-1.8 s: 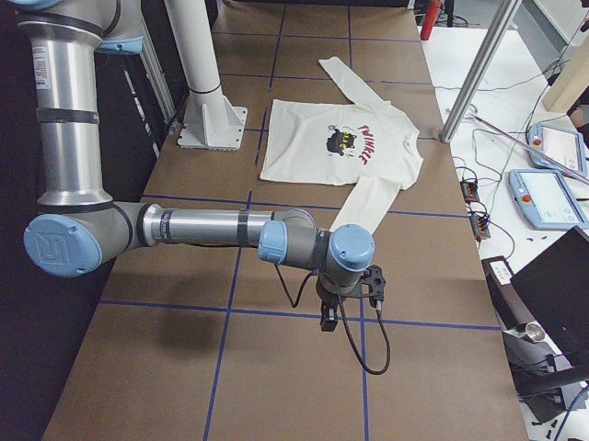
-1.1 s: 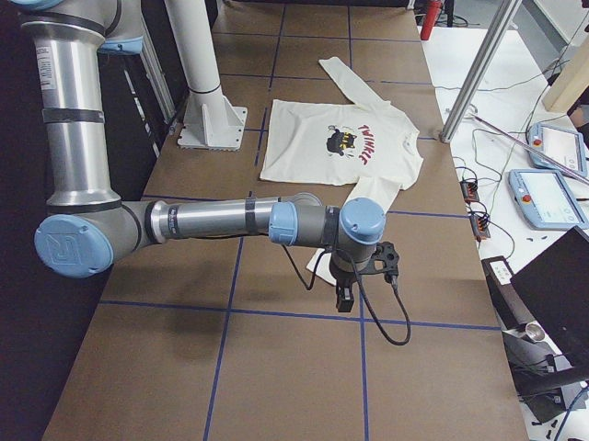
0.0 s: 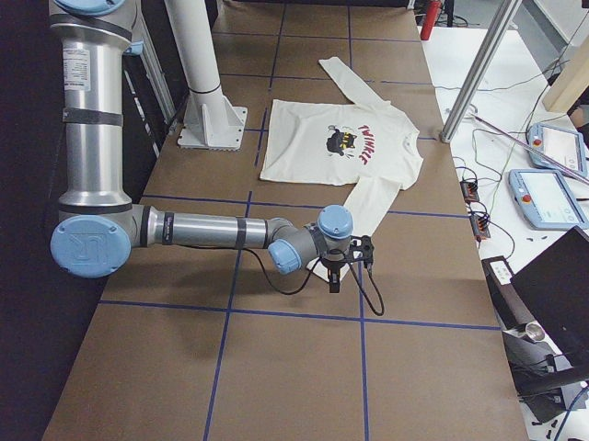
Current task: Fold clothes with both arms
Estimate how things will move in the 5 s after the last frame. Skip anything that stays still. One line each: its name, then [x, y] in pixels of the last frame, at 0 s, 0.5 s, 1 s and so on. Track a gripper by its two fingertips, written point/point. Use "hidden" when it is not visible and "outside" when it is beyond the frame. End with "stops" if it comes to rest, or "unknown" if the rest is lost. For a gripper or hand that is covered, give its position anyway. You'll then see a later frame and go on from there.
cream long-sleeve shirt: [346, 152] [346, 152] [346, 152] [346, 152] [346, 152] [346, 152] [347, 152] [346, 148] [345, 144] [343, 142] [342, 140]
robot's right gripper: [332, 260]/[333, 287] [323, 261]/[325, 286] [320, 265]/[322, 290] [321, 264]/[323, 289] [320, 268]/[321, 284] [322, 272]/[322, 275] [328, 261]/[328, 262] [356, 207]/[357, 208] [388, 129]/[388, 130] [366, 97]/[366, 97] [342, 90]/[342, 91]

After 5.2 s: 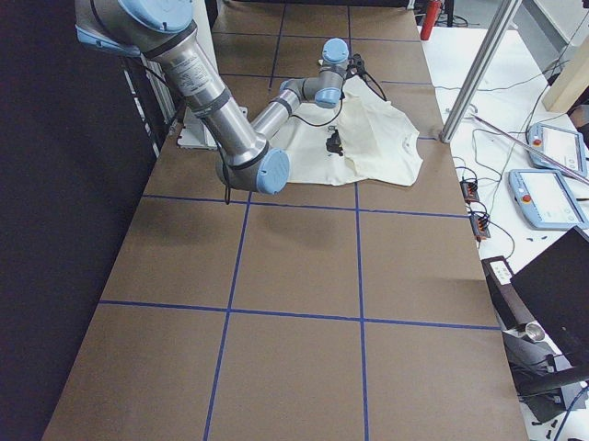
robot's left gripper: outside outside outside outside outside outside [355, 1]/[355, 9] [344, 28]/[347, 35] [331, 50]/[336, 58] [329, 54]/[334, 62] [328, 56]/[333, 64]
robot's right gripper: [337, 93]/[337, 94] [338, 90]/[339, 91] [340, 84]/[340, 85] [337, 85]/[337, 86] [335, 74]/[337, 80] [331, 65]/[336, 81] [342, 75]/[344, 91] [355, 117]/[356, 133] [367, 153]/[370, 171] [368, 162]/[371, 181] [367, 162]/[371, 182]

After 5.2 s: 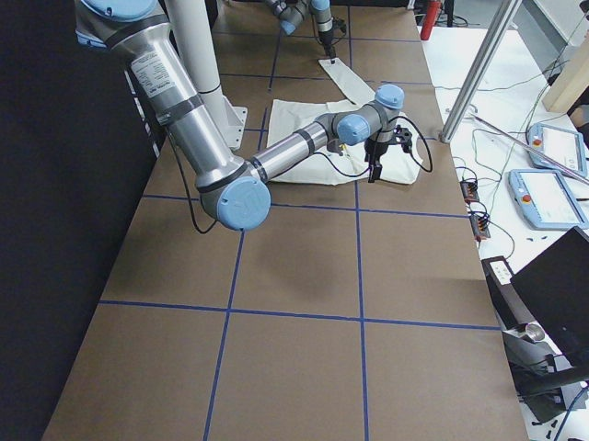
robot's left gripper: [328, 57]/[333, 64] [329, 58]/[332, 64] [329, 60]/[332, 64] [330, 62]/[330, 63] [336, 63]/[336, 63] [355, 66]/[355, 66] [364, 64]/[364, 65] [359, 97]/[359, 98] [350, 131]/[350, 131] [331, 158]/[334, 161] [332, 151]/[336, 158]
robot's right gripper: [367, 163]/[371, 182] [367, 163]/[370, 182] [367, 162]/[370, 182] [366, 163]/[370, 182] [363, 169]/[366, 189] [351, 194]/[353, 215] [346, 210]/[347, 233] [346, 213]/[346, 236] [347, 214]/[347, 237] [348, 212]/[349, 234] [350, 204]/[351, 227]

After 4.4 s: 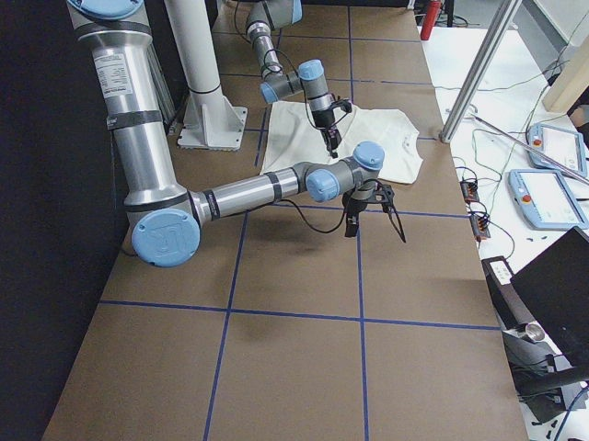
robot's left gripper: [334, 157]/[335, 159] [330, 153]/[335, 159] [336, 140]/[340, 148] [336, 101]/[336, 111] [332, 70]/[329, 80] [331, 66]/[327, 76] [331, 66]/[327, 75] [331, 65]/[327, 75] [331, 65]/[327, 75] [331, 66]/[327, 75] [310, 76]/[310, 86]
robot's right gripper: [348, 213]/[348, 235] [350, 207]/[351, 230] [345, 183]/[343, 205] [321, 159]/[317, 178] [285, 159]/[279, 177] [271, 163]/[263, 181] [269, 166]/[262, 182] [267, 169]/[260, 184] [263, 175]/[262, 177] [264, 172]/[263, 173] [267, 163]/[267, 164]

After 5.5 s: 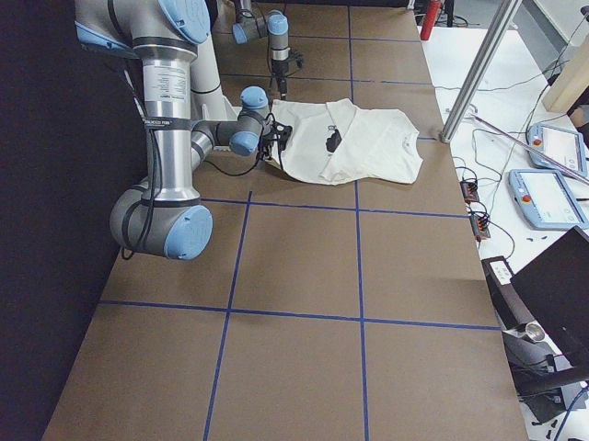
cream long-sleeve shirt: [342, 142] [343, 142] [343, 142] [343, 142] [343, 142] [343, 142] [343, 142] [342, 142] [333, 137] [324, 133] [321, 130]
robot's left gripper: [281, 92]/[283, 100] [273, 97]/[275, 105] [274, 97]/[276, 104] [275, 98]/[278, 105] [277, 102]/[279, 109] [278, 101]/[280, 107] [278, 101]/[279, 106] [278, 102]/[279, 105] [277, 100]/[277, 100] [266, 85]/[266, 85] [247, 73]/[247, 73]
robot's right gripper: [270, 158]/[269, 159] [273, 156]/[272, 157] [274, 157]/[273, 158] [274, 157]/[273, 158] [274, 156]/[273, 157] [273, 156]/[273, 157] [273, 156]/[273, 157] [273, 157]/[273, 158] [273, 156]/[273, 157] [263, 151]/[263, 152] [250, 144]/[250, 145]

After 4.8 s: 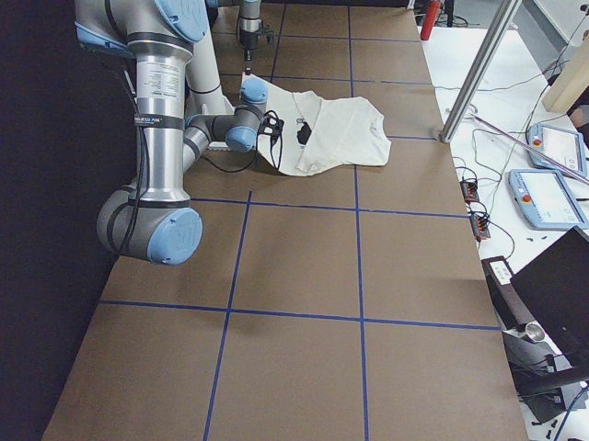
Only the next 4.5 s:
cream long-sleeve shirt: [318, 130] [326, 130] [333, 130] [339, 130] [344, 130] stops
robot's left gripper: [249, 76]/[249, 76] [257, 68]/[257, 69] [302, 64]/[302, 64] [338, 70]/[338, 70] [357, 82]/[357, 82] [361, 85]/[362, 85] stops
robot's right gripper: [252, 146]/[251, 147] [267, 147]/[267, 148] [325, 144]/[325, 145] [363, 143]/[362, 144] [380, 150]/[379, 151] [381, 151]/[381, 152] stops

